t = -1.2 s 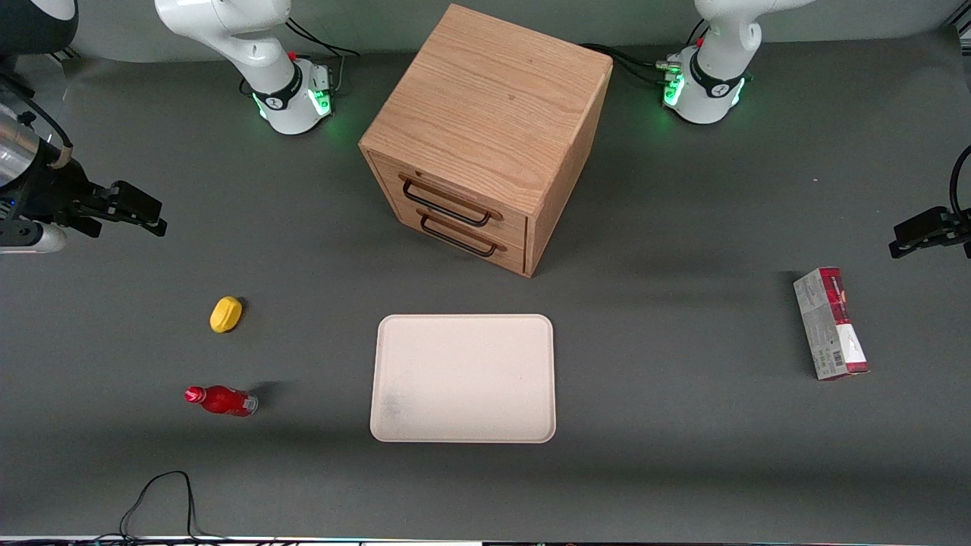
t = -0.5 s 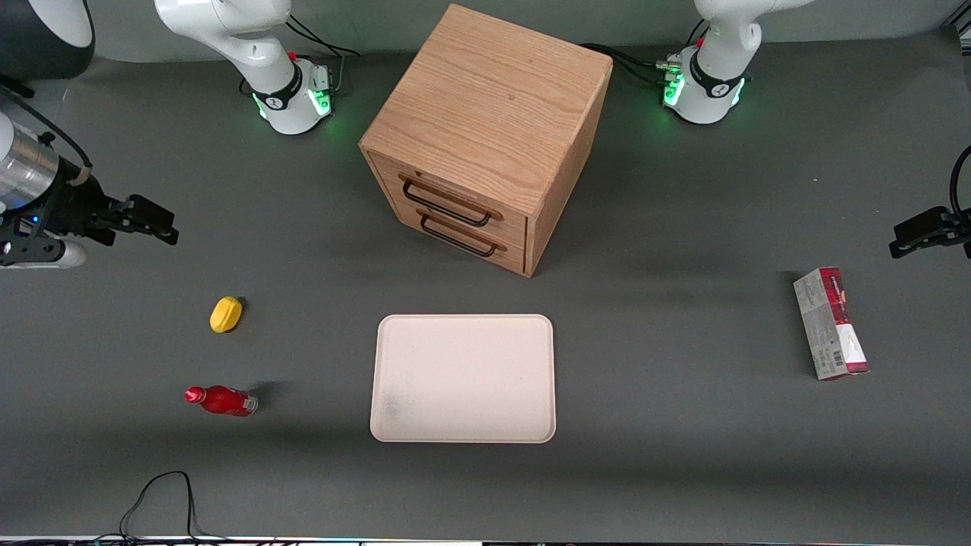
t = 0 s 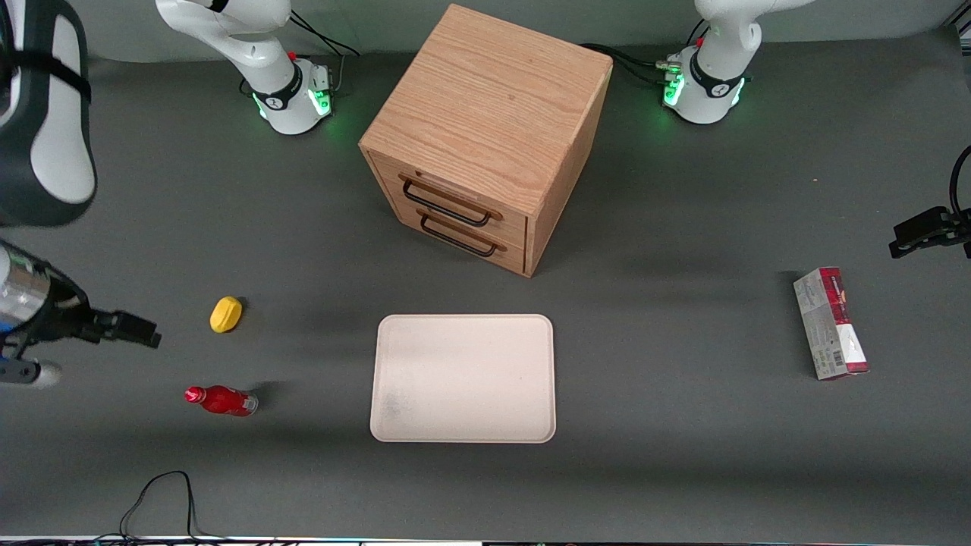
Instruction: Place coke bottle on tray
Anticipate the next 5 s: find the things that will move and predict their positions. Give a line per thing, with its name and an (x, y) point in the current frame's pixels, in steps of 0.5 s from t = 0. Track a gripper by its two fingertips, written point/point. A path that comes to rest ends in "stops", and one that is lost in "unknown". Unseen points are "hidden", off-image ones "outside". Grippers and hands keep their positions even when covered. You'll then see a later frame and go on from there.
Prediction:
red coke bottle: (223, 400) (223, 400) (223, 400) (223, 400) (210, 398) (188, 393) (282, 376) (364, 362) (373, 368) (383, 375) (387, 378)
gripper: (104, 338)/(157, 342) (158, 388)/(204, 390) (174, 397)/(218, 399) (192, 396)/(223, 398) (198, 400)/(215, 401) (159, 387)/(180, 386) (257, 339)/(280, 339) (350, 356)/(370, 355) (378, 370)/(397, 369) (373, 377)/(393, 375) (359, 380)/(404, 377)

